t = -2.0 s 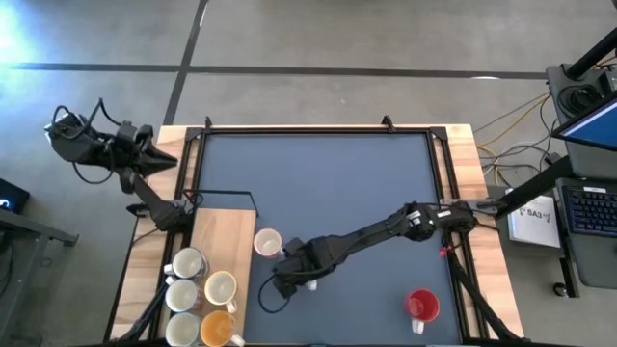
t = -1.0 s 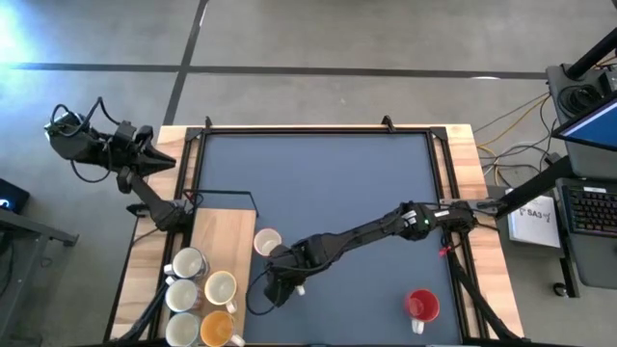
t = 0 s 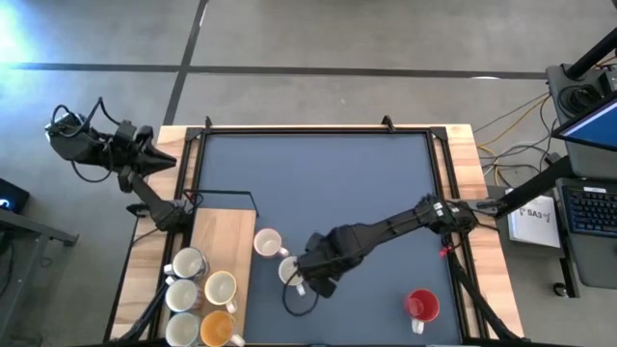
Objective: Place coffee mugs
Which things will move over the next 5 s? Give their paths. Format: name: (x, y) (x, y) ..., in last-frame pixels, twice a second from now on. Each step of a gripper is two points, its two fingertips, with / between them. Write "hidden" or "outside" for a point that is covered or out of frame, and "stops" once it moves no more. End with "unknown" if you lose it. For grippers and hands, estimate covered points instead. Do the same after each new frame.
red mug: (421, 307) (421, 307) (421, 307) (420, 307) (411, 307) (377, 276) (346, 246) (326, 237) (310, 235) (304, 234) (303, 234)
robot's left gripper: (178, 163)/(178, 165) (180, 152)/(179, 154) (188, 159)/(188, 161) (200, 172)/(200, 174) (206, 178)/(206, 181) (203, 175)/(203, 177) (199, 171)/(200, 174) (193, 166)/(193, 168) stops
robot's right gripper: (331, 269)/(334, 264) (365, 285)/(366, 280) (407, 292)/(410, 288) (426, 300)/(430, 291) (419, 306)/(419, 304) (385, 279)/(385, 279) (350, 238)/(351, 238) (330, 233)/(330, 233) (315, 231)/(315, 231) (308, 230)/(312, 228) (312, 225)/(316, 221)

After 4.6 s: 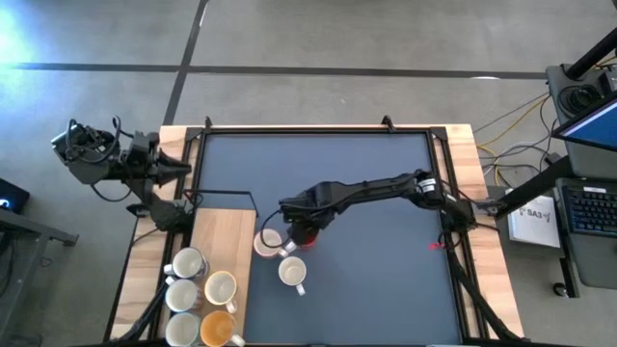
robot's left gripper: (193, 168)/(193, 171) (193, 170)/(193, 172) (193, 169)/(193, 171) (192, 156)/(192, 158) (194, 153)/(194, 155) (198, 157)/(198, 159) (203, 163)/(204, 165) (204, 163)/(205, 164) (205, 164)/(206, 166) stops
robot's right gripper: (309, 229)/(313, 226) (314, 226)/(317, 222) (325, 224)/(327, 219) (347, 213)/(349, 210) (361, 210)/(361, 206) (366, 210)/(366, 207) (372, 203)/(372, 199) (379, 196)/(379, 192) (386, 197)/(386, 194) stops

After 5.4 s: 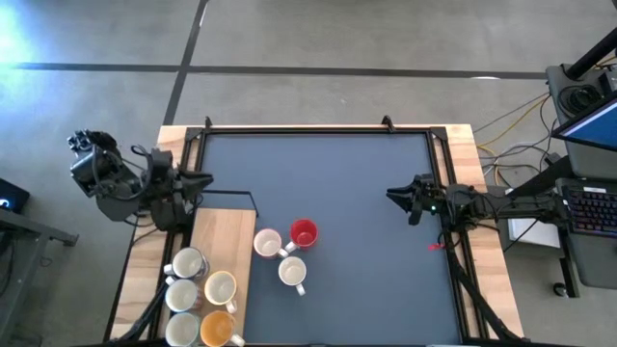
pale pink mug: (269, 244) (269, 244) (269, 244) (269, 244) (269, 244) (269, 244) (269, 243) (267, 241) (252, 243) (232, 246) (228, 254)
robot's left gripper: (214, 177)/(214, 179) (225, 223)/(225, 226) (233, 241)/(233, 244) (248, 245)/(247, 248) (259, 249)/(258, 253) (268, 247)/(266, 255) (267, 247)/(265, 256) (263, 254)/(263, 255) (250, 252)/(249, 252) (229, 259)/(229, 260) (226, 269)/(226, 270)

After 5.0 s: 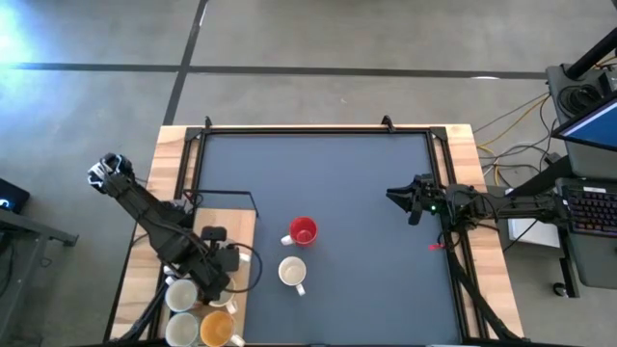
red mug: (302, 231) (302, 231) (302, 231) (302, 231) (302, 231) (302, 231) (302, 231) (302, 231) (301, 231) (289, 225) (262, 212)
robot's left gripper: (226, 269)/(226, 270) (228, 270)/(227, 272) (223, 267)/(223, 271) (226, 262)/(226, 267) (252, 256)/(251, 261) (284, 248)/(283, 252) (292, 245)/(290, 249) (299, 237)/(296, 246) (301, 238)/(299, 244) (291, 241)/(290, 241) (260, 227)/(260, 227)

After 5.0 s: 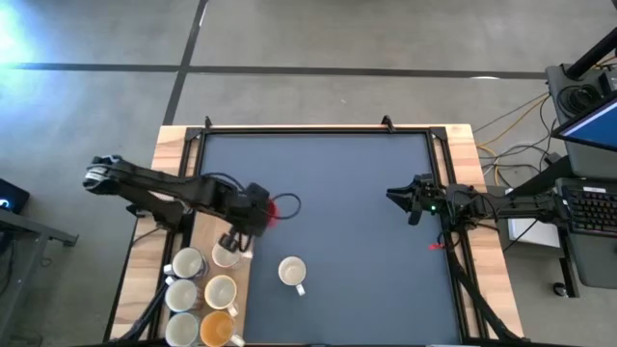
red mug: (262, 212) (237, 218) (212, 223) (197, 227) stops
robot's left gripper: (260, 227)/(260, 227) (226, 220)/(226, 220) (200, 228)/(200, 229) (191, 241)/(191, 241) (197, 241)/(196, 242) (193, 240)/(192, 244) (197, 236)/(196, 242) (214, 237)/(214, 243) (236, 248)/(234, 258) (254, 264)/(251, 276) (271, 280)/(266, 291)

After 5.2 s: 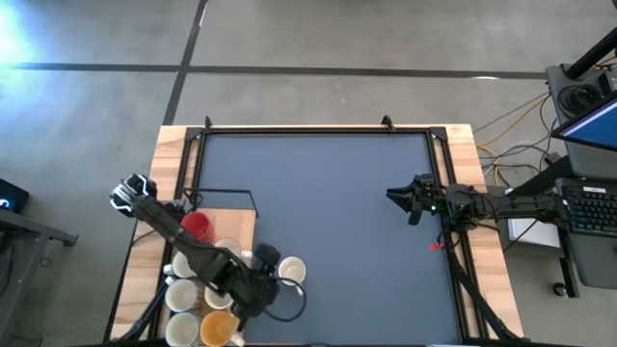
white mug: (293, 273) (290, 269) (287, 266) (279, 239) (281, 234) (280, 233) (279, 233) (278, 233) (274, 231) (257, 218) (236, 213)
robot's left gripper: (274, 280)/(269, 291) (284, 272)/(278, 281) (279, 279)/(278, 280) (276, 250)/(276, 251) (281, 244)/(281, 244) (281, 240)/(282, 247) (273, 241)/(268, 249) (275, 244)/(272, 249) (269, 244)/(269, 245) (253, 229)/(253, 230) (230, 228)/(230, 228)

